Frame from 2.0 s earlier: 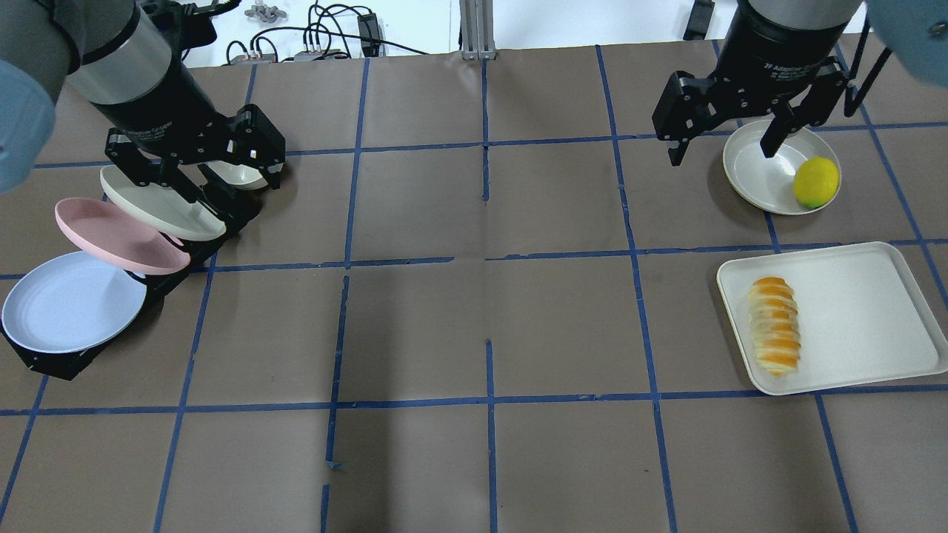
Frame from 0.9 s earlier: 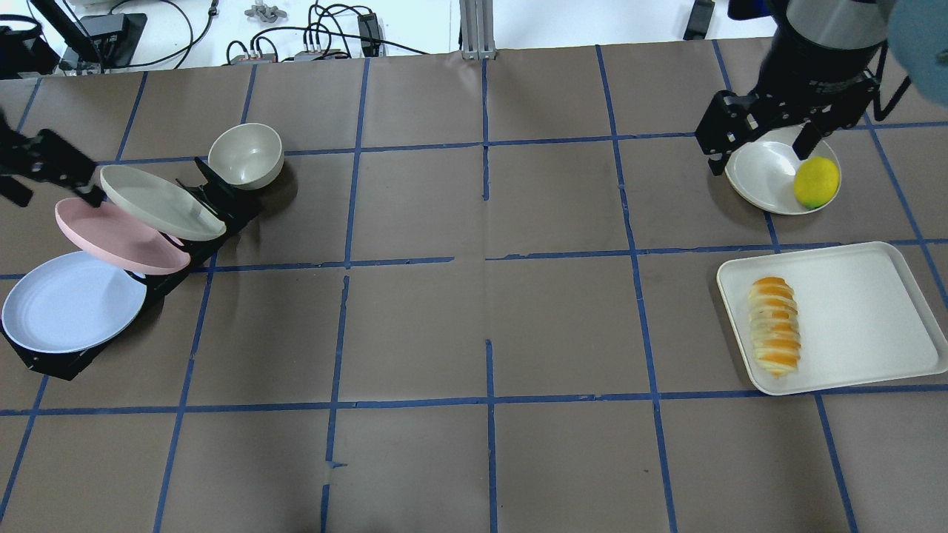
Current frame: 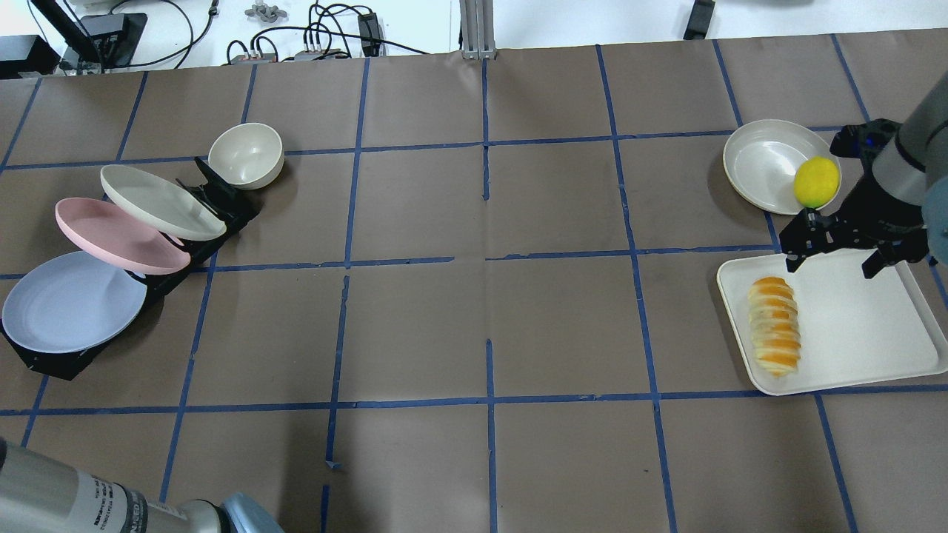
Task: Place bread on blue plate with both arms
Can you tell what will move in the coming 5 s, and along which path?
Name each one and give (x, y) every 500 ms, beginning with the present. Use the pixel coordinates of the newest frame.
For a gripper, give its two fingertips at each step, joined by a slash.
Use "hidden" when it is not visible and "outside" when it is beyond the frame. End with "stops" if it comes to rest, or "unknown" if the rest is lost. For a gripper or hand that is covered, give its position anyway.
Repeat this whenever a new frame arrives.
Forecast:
blue plate: (73, 302) (73, 302) (73, 302) (67, 297) (36, 284) (17, 277) (160, 231) (346, 206) (453, 202) (470, 226) (486, 249)
striped bread roll: (775, 324) (775, 324) (775, 324) (775, 324) (776, 324) (782, 322) (791, 315) (804, 297) (789, 272) (704, 260) (620, 248)
robot's left gripper: outside (15, 249)/(40, 259) (51, 261)/(65, 267) (52, 262)/(54, 263) outside outside (119, 202)/(122, 202) (288, 194)/(291, 194) (408, 190)/(411, 189) (411, 202)/(448, 189) (297, 195)/(348, 186)
robot's right gripper: (791, 265)/(862, 271) (770, 303)/(836, 311) (759, 309)/(821, 317) (753, 315)/(813, 323) (752, 316)/(804, 322) (758, 311)/(801, 315) (777, 306)/(791, 307) (793, 297)/(808, 297) (795, 241)/(811, 240) (728, 182)/(740, 180) (614, 212)/(625, 211)

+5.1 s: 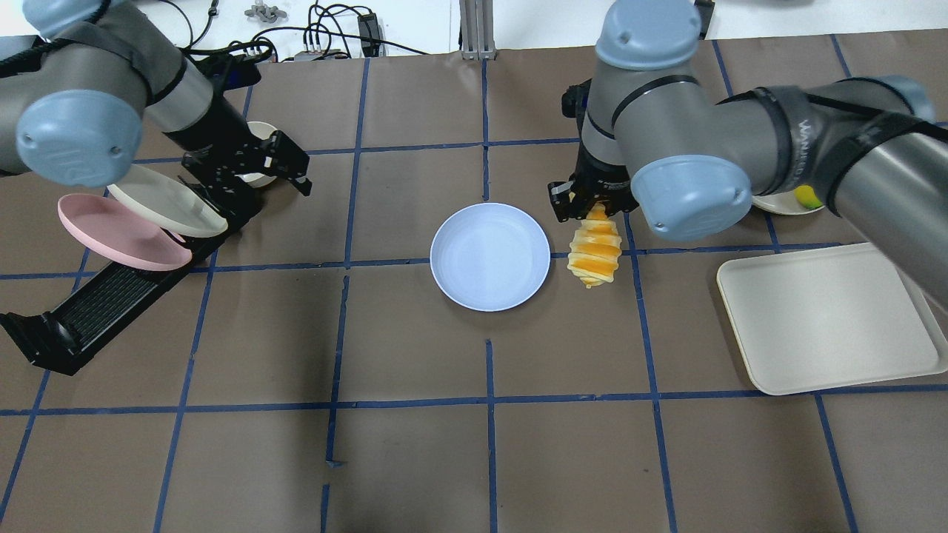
striped bread roll: (595, 244) (539, 265) (517, 273) (507, 275) (502, 275) stops
robot's left gripper: (258, 198)/(310, 191) (194, 205)/(255, 200) (143, 234)/(214, 232) (155, 242)/(226, 233) (164, 250)/(237, 233) (170, 255)/(243, 235) (173, 253)/(245, 234) (201, 245)/(269, 228) (187, 245)/(258, 231) stops
robot's right gripper: (589, 223)/(599, 222) (526, 249)/(535, 247) (506, 262)/(514, 259) (497, 263)/(505, 260) (483, 268)/(501, 261) (462, 262)/(511, 244) (466, 210)/(520, 191) (535, 120)/(599, 105) (635, 72)/(709, 63) (671, 136)/(751, 127) (676, 206)/(760, 199)

